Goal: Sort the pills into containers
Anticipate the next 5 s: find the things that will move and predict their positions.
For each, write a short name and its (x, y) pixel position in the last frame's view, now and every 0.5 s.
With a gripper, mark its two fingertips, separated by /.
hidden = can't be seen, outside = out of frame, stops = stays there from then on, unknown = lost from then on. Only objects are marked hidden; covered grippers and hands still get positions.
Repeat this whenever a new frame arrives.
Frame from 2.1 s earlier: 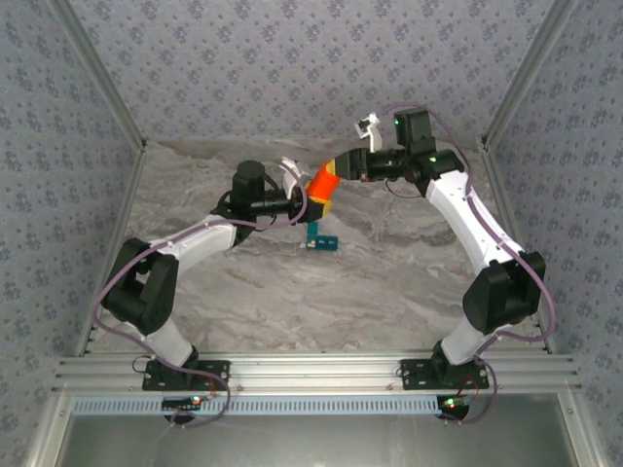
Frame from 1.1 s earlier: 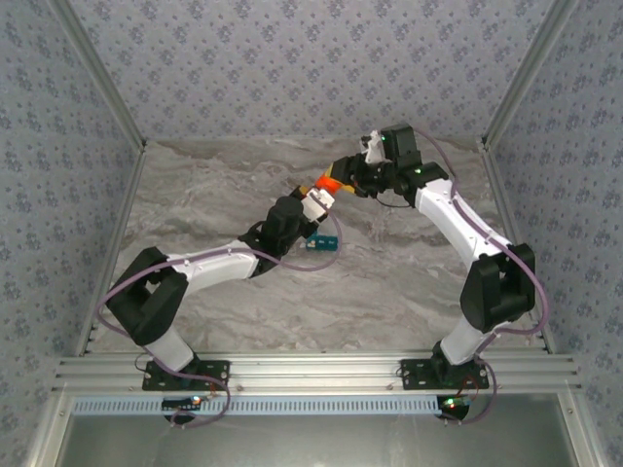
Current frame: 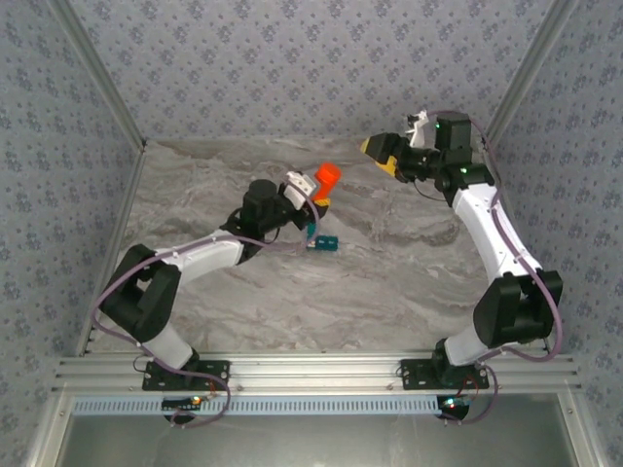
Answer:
orange bottle cap: (329, 172) (328, 171) (327, 170) (326, 169) (329, 173) (333, 177) (337, 182) (334, 178) (323, 166) stops
robot's right gripper: (361, 148)/(376, 160) (342, 163)/(356, 164) (326, 166)/(339, 165) (325, 169)/(334, 168) (325, 172)/(333, 174) (323, 180)/(332, 185) (323, 176)/(336, 185) (345, 151)/(361, 166) (348, 159)/(363, 164) (325, 160)/(339, 159) (320, 167)/(331, 166)

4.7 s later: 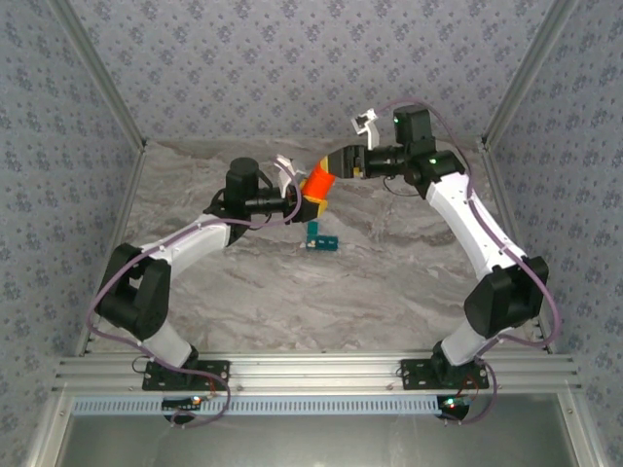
orange bottle cap: (326, 166) (326, 167) (325, 170) (329, 174) (333, 178) (327, 177) (321, 164) (321, 163) (322, 166) (323, 169) (328, 172)
robot's left gripper: (323, 190)/(328, 202) (323, 190)/(328, 202) (322, 189)/(330, 201) (316, 193)/(329, 205) (316, 191)/(329, 204) (318, 193)/(330, 206) (315, 181)/(322, 193) (321, 190)/(326, 201) (323, 192)/(328, 202) (322, 191)/(328, 201) (310, 198)/(323, 208)
robot's right gripper: (322, 164)/(335, 163) (321, 168)/(329, 167) (322, 167)/(330, 168) (325, 174)/(334, 179) (325, 171)/(337, 179) (351, 144)/(367, 157) (343, 166)/(358, 168) (327, 168)/(340, 167) (322, 170)/(331, 169) (323, 168)/(329, 168) (323, 181)/(330, 185)

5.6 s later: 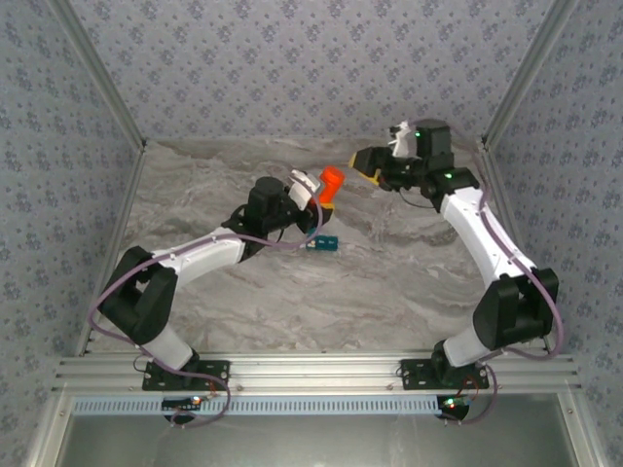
orange pill bottle: (327, 189) (327, 186) (328, 188) (328, 189) (327, 189) (335, 191) (349, 194) (363, 197) (375, 204) (387, 213) (398, 221)
orange bottle cap: (333, 175) (335, 170) (337, 171) (337, 171) (336, 172) (344, 175) (357, 178) (370, 182) (381, 190) (392, 200) (402, 209)
robot's left gripper: (322, 192)/(334, 203) (332, 190)/(339, 201) (335, 194)/(340, 205) (335, 195)/(341, 206) (335, 194)/(341, 205) (335, 196)/(341, 207) (330, 189)/(344, 208) (315, 198)/(334, 219) (295, 189)/(321, 208) (275, 189)/(306, 203) (268, 186)/(300, 197)
robot's right gripper: (349, 162)/(359, 170) (345, 158)/(361, 165) (327, 164)/(341, 168) (325, 166)/(337, 169) (322, 168)/(336, 171) (324, 171)/(335, 173) (326, 168)/(338, 172) (358, 170)/(371, 175) (386, 189)/(401, 192) (394, 201)/(410, 204) (396, 192)/(422, 200)

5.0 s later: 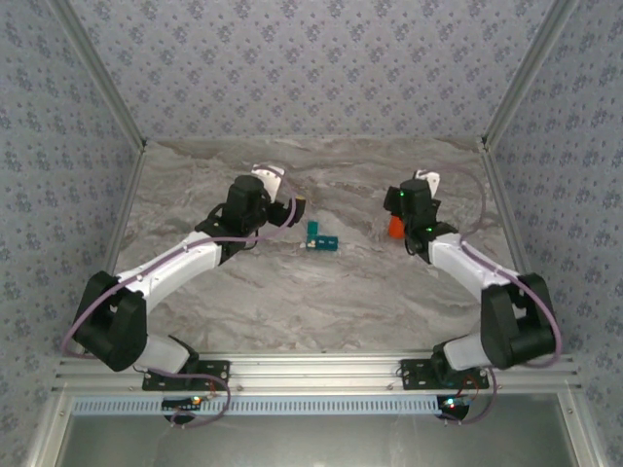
robot's left gripper: (268, 186)/(300, 197) (245, 183)/(280, 185) (246, 183)/(275, 183) (278, 193)/(278, 193) (294, 205)/(294, 205) (303, 209)/(303, 209) (307, 210)/(307, 210) (310, 213)/(310, 213) (313, 217)/(313, 217) (314, 221)/(314, 221) (316, 226)/(316, 226)
robot's right gripper: (396, 191)/(423, 199) (371, 162)/(395, 167) (331, 214)/(353, 217) (329, 236)/(350, 237) (329, 244)/(351, 244) (330, 244)/(351, 244) stops

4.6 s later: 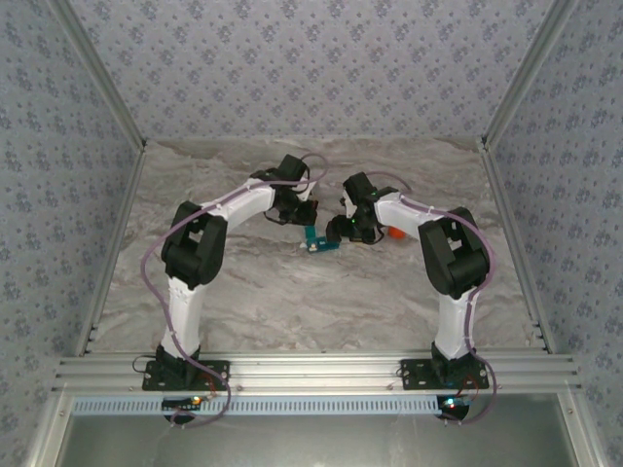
robot's left gripper: (315, 222)/(315, 222) (316, 227)/(316, 227) (316, 235)/(316, 235) (317, 243)/(317, 243) (317, 245)/(317, 245) (316, 246)/(316, 246) (316, 247)/(316, 247) (317, 246)/(317, 246) (315, 238)/(315, 238) (284, 184)/(293, 185) (219, 173)/(257, 174)
robot's right gripper: (331, 239)/(351, 240) (331, 239)/(351, 240) (331, 239)/(351, 240) (331, 239)/(351, 240) (331, 239)/(351, 240) (331, 239)/(351, 240) (331, 239)/(351, 240) (331, 239)/(351, 240) (330, 238)/(350, 239) (331, 214)/(352, 216) (382, 163)/(413, 173)

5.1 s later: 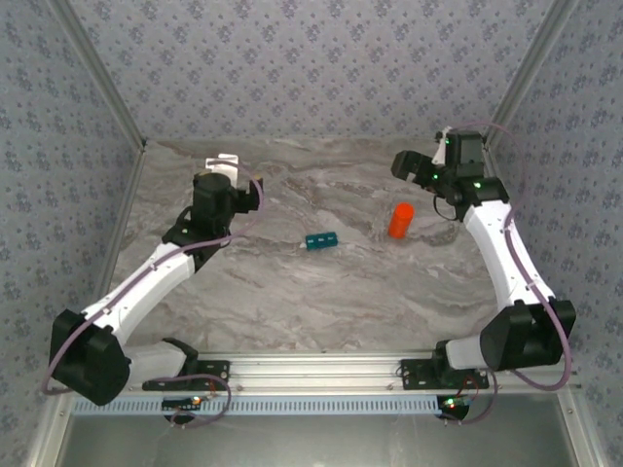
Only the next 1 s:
robot's left gripper: (214, 174)/(252, 177) (158, 197)/(196, 192) (169, 231)/(204, 227)
robot's right gripper: (398, 163)/(430, 174) (452, 193)/(485, 212) (449, 217)/(481, 232)

